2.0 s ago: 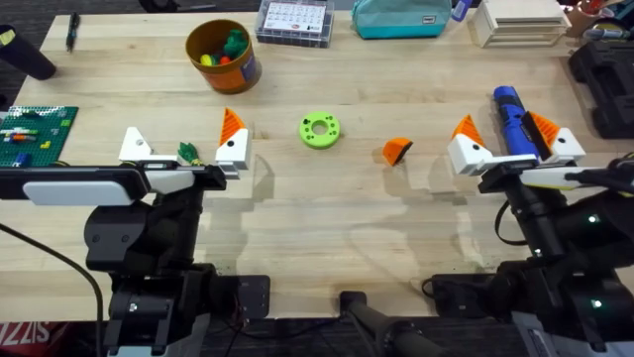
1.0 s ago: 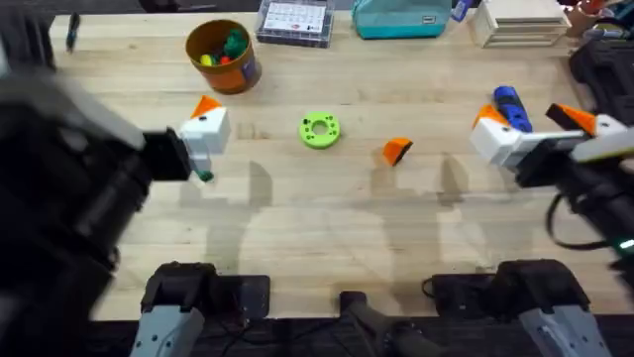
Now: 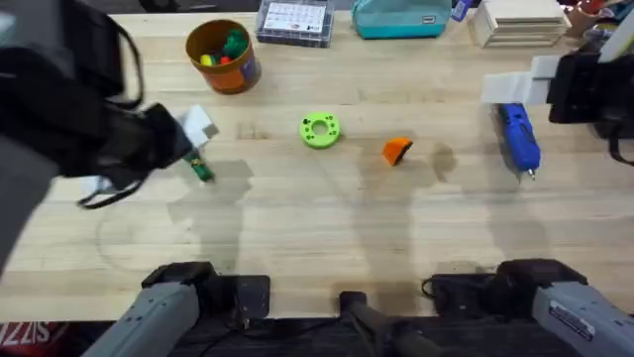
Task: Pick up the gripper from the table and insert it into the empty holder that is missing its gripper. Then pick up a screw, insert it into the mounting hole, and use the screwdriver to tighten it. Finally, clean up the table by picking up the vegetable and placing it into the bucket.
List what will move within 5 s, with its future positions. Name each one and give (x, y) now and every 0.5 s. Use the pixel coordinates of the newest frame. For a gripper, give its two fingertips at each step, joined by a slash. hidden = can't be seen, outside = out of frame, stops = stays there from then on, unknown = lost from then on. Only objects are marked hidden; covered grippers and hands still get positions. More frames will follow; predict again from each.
robot's left gripper: (147, 173)/(195, 140) (194, 177)/(225, 147) (197, 161)/(205, 152) (200, 155)/(201, 153) (188, 172)/(219, 141) (193, 111)/(237, 91) (203, 139)/(245, 129) (239, 131)/(282, 150) (266, 131)/(306, 172) (277, 140)/(313, 182) (279, 141)/(314, 183)

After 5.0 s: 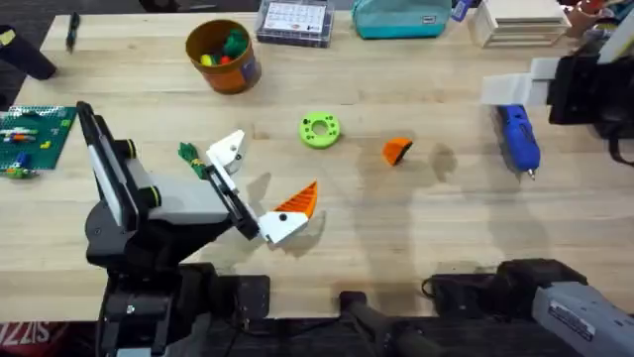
orange gripper finger piece: (397, 151) (397, 151) (397, 151) (397, 151) (397, 151) (398, 152) (336, 129) (292, 153) (281, 157) (273, 157) (266, 153)
robot's left gripper: (279, 141)/(314, 183) (279, 141)/(314, 183) (279, 141)/(314, 183) (279, 141)/(314, 183) (279, 141)/(314, 183) (279, 142)/(314, 183) (285, 147)/(317, 192) stops
robot's right gripper: (485, 91)/(545, 90) (466, 92)/(520, 87) (393, 141)/(433, 120) (376, 160)/(409, 135) (392, 148)/(392, 148) (398, 146)/(398, 146) (348, 125)/(348, 125) (297, 148)/(297, 148) (290, 149)/(290, 149) (283, 149)/(283, 149) (275, 140)/(275, 140)

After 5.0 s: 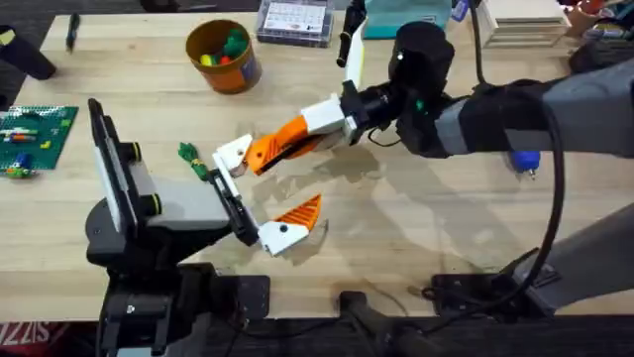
robot's right gripper: (275, 140)/(275, 140) (275, 145)/(275, 145) (256, 146)/(256, 146) (252, 143)/(252, 144) (241, 140)/(256, 157) (283, 144)/(301, 174) (327, 148)/(357, 164) (321, 119)/(348, 92) (318, 116)/(334, 91) (298, 137)/(308, 118) (294, 131)/(303, 110)

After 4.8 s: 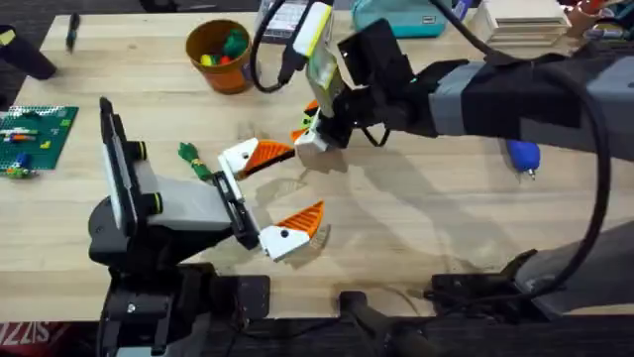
robot's right gripper: (293, 134)/(301, 114) (296, 127)/(305, 108) (298, 123)/(303, 113) (296, 126)/(302, 114) (298, 118)/(298, 118) (298, 118)/(298, 118) (296, 105)/(296, 105) (297, 117)/(303, 106) (299, 124)/(304, 114) stops

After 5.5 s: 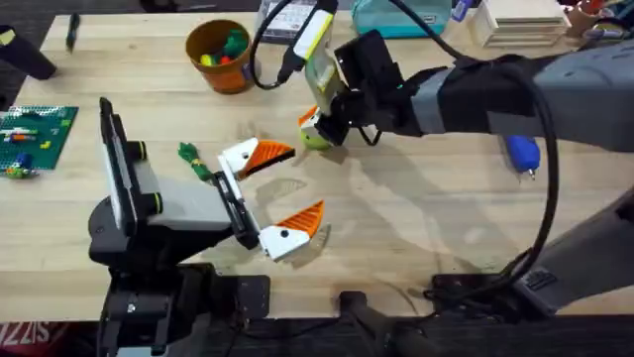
robot's right gripper: (300, 120)/(300, 120) (298, 109)/(298, 109) (307, 109)/(307, 109) (275, 64)/(275, 64) (227, 109)/(227, 109) (229, 131)/(229, 131) (229, 139)/(229, 139) stops

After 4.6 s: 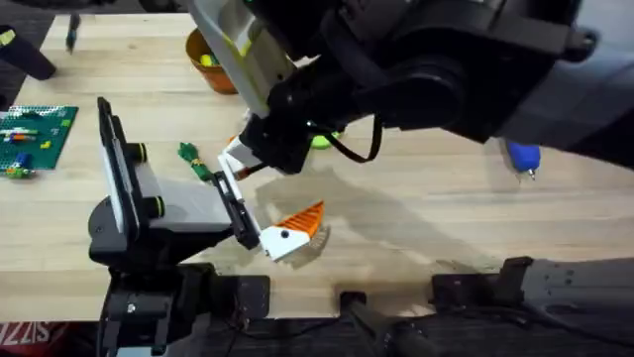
orange gripper finger piece: (266, 157) (266, 157) (266, 157) hidden (280, 178) stops
robot's left gripper: (292, 153)/(321, 202) (292, 153)/(321, 202) (292, 153)/(321, 202) (292, 153)/(321, 202) (305, 176)/(305, 176) stops
robot's right gripper: (232, 142)/(232, 142) (233, 142)/(233, 142) (233, 148)/(233, 148) (226, 165)/(241, 137) (236, 162)/(269, 107) (430, 91)/(486, 73) (521, 94)/(580, 93) (491, 104)/(534, 99) (480, 112)/(518, 104) (479, 120)/(517, 114) (499, 117)/(502, 117)

